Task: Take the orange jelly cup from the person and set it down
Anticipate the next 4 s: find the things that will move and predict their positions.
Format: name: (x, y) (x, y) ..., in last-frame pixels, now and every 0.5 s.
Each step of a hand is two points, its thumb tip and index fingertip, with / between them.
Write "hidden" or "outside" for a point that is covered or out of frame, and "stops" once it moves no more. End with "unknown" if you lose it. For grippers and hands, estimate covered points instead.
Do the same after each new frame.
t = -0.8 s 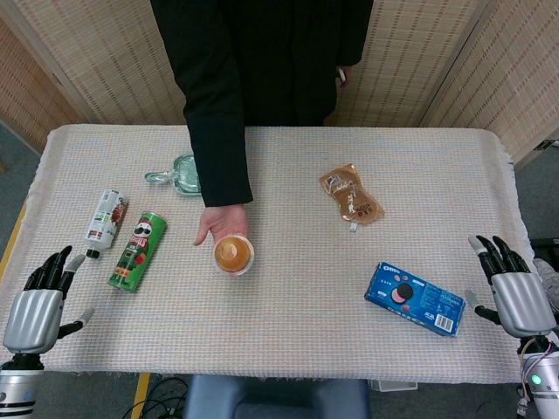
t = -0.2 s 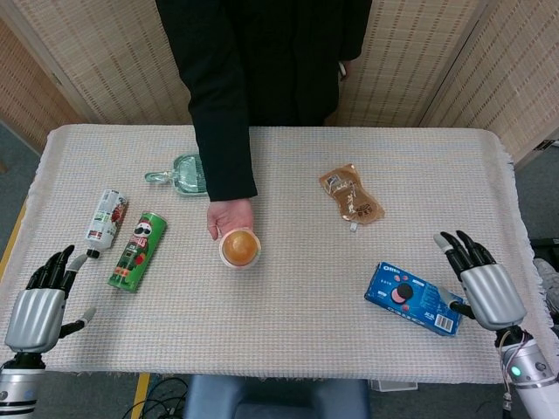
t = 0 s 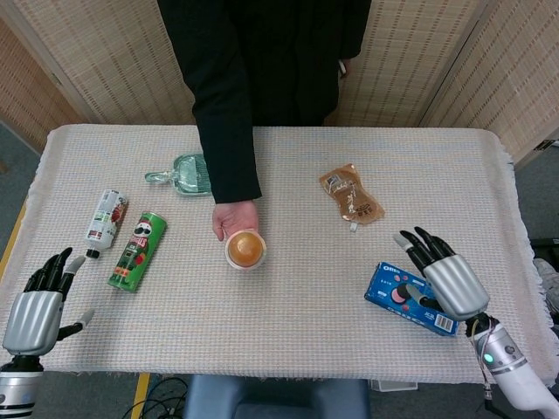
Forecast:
orange jelly cup: (245, 250) (249, 251) (249, 252) (251, 247) (289, 232) (337, 226) (335, 229) (328, 230) (328, 230)
left robot hand: (92, 312)/(83, 258) (81, 316)/(70, 262) (72, 319)/(59, 266) (70, 320)/(56, 267) (76, 318)/(64, 265) (85, 316)/(75, 264) (87, 317)/(79, 264) (90, 314)/(82, 262) (95, 312)/(87, 259)
right robot hand: (408, 285)/(395, 236) (326, 281)/(296, 233) (270, 274)/(235, 234) (263, 262)/(237, 232) (297, 248)/(276, 218) (341, 241)/(326, 209) (343, 239)/(329, 206) (370, 236)/(356, 197) (412, 242)/(402, 199)
person's left hand (as seen in image): (220, 241)/(233, 260) (214, 241)/(237, 261) (209, 241)/(238, 261) (203, 239)/(235, 263) (199, 238)/(233, 265) (204, 237)/(237, 262) (210, 235)/(242, 258) stops

